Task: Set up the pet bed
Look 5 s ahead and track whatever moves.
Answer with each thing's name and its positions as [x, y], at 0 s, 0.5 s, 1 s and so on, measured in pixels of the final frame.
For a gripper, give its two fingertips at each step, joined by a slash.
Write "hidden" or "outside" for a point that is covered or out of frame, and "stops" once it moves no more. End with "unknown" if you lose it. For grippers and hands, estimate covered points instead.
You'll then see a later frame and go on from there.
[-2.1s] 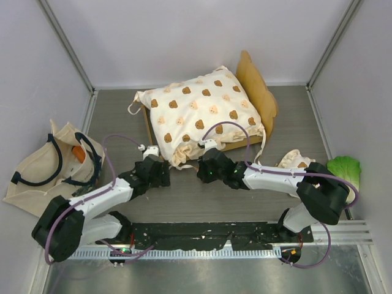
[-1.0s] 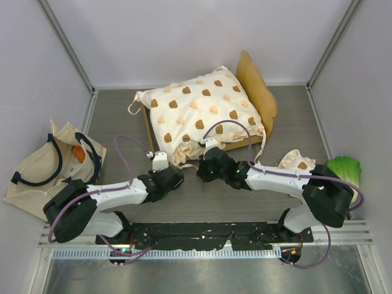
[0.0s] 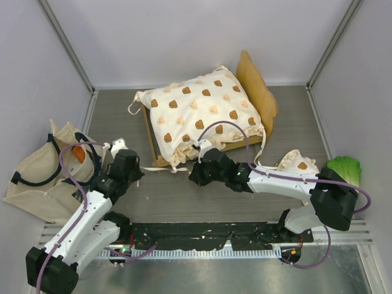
bear-print mattress cushion with ties: [200, 115] [200, 115] [200, 115] [200, 115] [200, 115] [200, 115] [200, 115] [200, 115] [196, 116] [184, 121] [182, 125]
wooden pet bed frame: [210, 116] [210, 116] [210, 116] [210, 116] [210, 116] [209, 116] [209, 116] [209, 116] [204, 117] [189, 122] [187, 125]
robot's left gripper: [138, 169]/[138, 169] [118, 158]/[118, 157] [113, 152]/[113, 152] [112, 142]/[112, 142] [111, 137]/[111, 137] [109, 145]/[123, 135] [131, 127]/[150, 123] [164, 133]/[184, 136] [166, 138]/[186, 143] [198, 149]/[215, 164] [210, 148]/[224, 160]
robot's right gripper: [191, 177]/[191, 177] [200, 170]/[200, 170] [203, 169]/[203, 169] [182, 189]/[183, 189] [187, 187]/[187, 187] [172, 211]/[181, 201] [227, 118]/[246, 116] [266, 97]/[284, 98] [265, 108]/[266, 108] [248, 127]/[251, 128] [247, 130]/[250, 131]

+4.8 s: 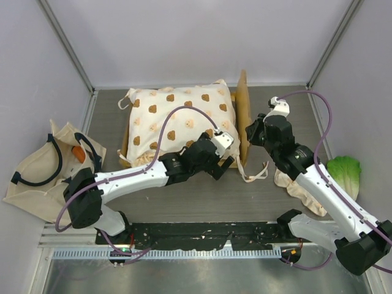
robot's left gripper: [209, 150]/[225, 166] [212, 151]/[223, 161] [209, 153]/[209, 153] [202, 146]/[202, 146] [198, 141]/[198, 141] [199, 142]/[199, 142] [199, 142]/[199, 142] [199, 144]/[199, 144] [198, 141]/[198, 141] stops
robot's right gripper: [247, 129]/[250, 130] [247, 131]/[250, 132] [245, 135]/[258, 137] [229, 144]/[237, 142] [223, 170]/[230, 168] [217, 167]/[222, 166] [219, 167]/[223, 167] [211, 168]/[211, 168] [189, 163]/[189, 163] [183, 174]/[189, 172] [209, 170]/[215, 170]

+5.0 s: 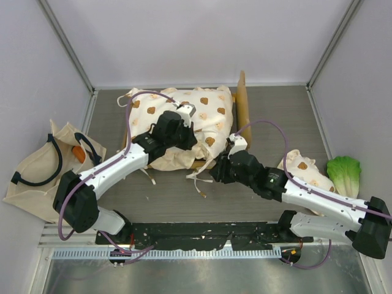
bear-print mattress cushion with ties: [178, 127] [178, 127] [178, 126] [178, 125] [177, 125] [176, 122] stops
robot's left gripper: [196, 141]/[196, 141] [193, 138]/[194, 138] [192, 137]/[193, 137] [192, 137]/[192, 137] [190, 136]/[190, 136] [191, 134]/[191, 134] [193, 133]/[193, 133] [193, 132]/[193, 132] [193, 133]/[193, 133] stops
robot's right gripper: [210, 172]/[216, 171] [203, 171]/[210, 170] [199, 165]/[206, 163] [199, 161]/[200, 161] [207, 141]/[207, 141] [218, 131]/[219, 131] [220, 121]/[220, 121] [219, 117]/[219, 117] [221, 117]/[221, 117] [220, 114]/[221, 114] [219, 126]/[220, 126]

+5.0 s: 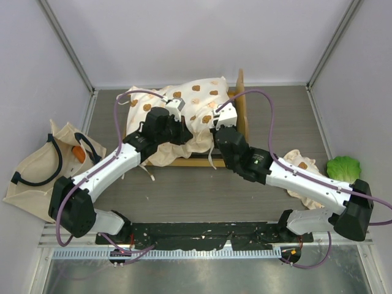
bear-print mattress cushion with ties: [176, 120] [177, 121] [178, 121] [179, 123] [180, 125] [183, 126] [183, 127] [183, 126] [184, 123] stops
robot's left gripper: [192, 135]/[192, 135] [191, 135]/[191, 135] [191, 135]/[191, 135] [189, 136]/[189, 136] [187, 134]/[187, 134] [183, 136]/[190, 138] [174, 130]/[192, 135] [182, 162]/[199, 168] [183, 165]/[201, 170] [185, 161]/[203, 163] [182, 162]/[200, 164]
robot's right gripper: [218, 127]/[218, 127] [214, 135]/[214, 135] [213, 134]/[213, 133] [212, 141]/[212, 141] [209, 138]/[209, 138] [213, 155]/[221, 152] [218, 156]/[229, 154] [230, 174]/[231, 174] [231, 157]/[234, 156] [227, 167]/[235, 166] [220, 166]/[229, 164]

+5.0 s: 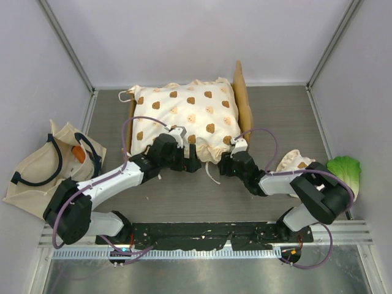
robot's left gripper: [182, 162]/[200, 165] [182, 162]/[200, 165] [181, 163]/[199, 166] [180, 160]/[198, 163] [180, 161]/[198, 164] [180, 162]/[198, 165] [188, 164]/[206, 170] [208, 185]/[223, 185] [222, 194]/[232, 192] [226, 192]/[234, 189] [226, 193]/[232, 190]
robot's right gripper: [219, 164]/[229, 163] [220, 161]/[224, 160] [218, 164]/[220, 164] [226, 181]/[226, 181] [243, 191]/[243, 191] [243, 200]/[243, 200] [232, 199]/[233, 199] [227, 198]/[227, 198] stops

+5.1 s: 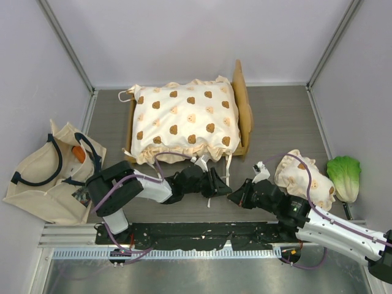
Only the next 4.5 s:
robot's left gripper: [227, 192]/[231, 190] [231, 190]/[232, 190] [230, 190]/[230, 190] [229, 190]/[229, 190] [228, 190]/[228, 190] [228, 187]/[228, 187] [227, 177]/[227, 177] [229, 163]/[229, 163] [225, 157]/[225, 157] [229, 158]/[229, 158]
robot's right gripper: [229, 198]/[229, 198] [228, 198]/[228, 198] [231, 185]/[237, 186] [229, 167]/[236, 168] [225, 165]/[231, 167] [227, 169]/[227, 169] [232, 171]/[232, 171] [231, 172]/[231, 172] [228, 170]/[228, 170] [225, 166]/[225, 166]

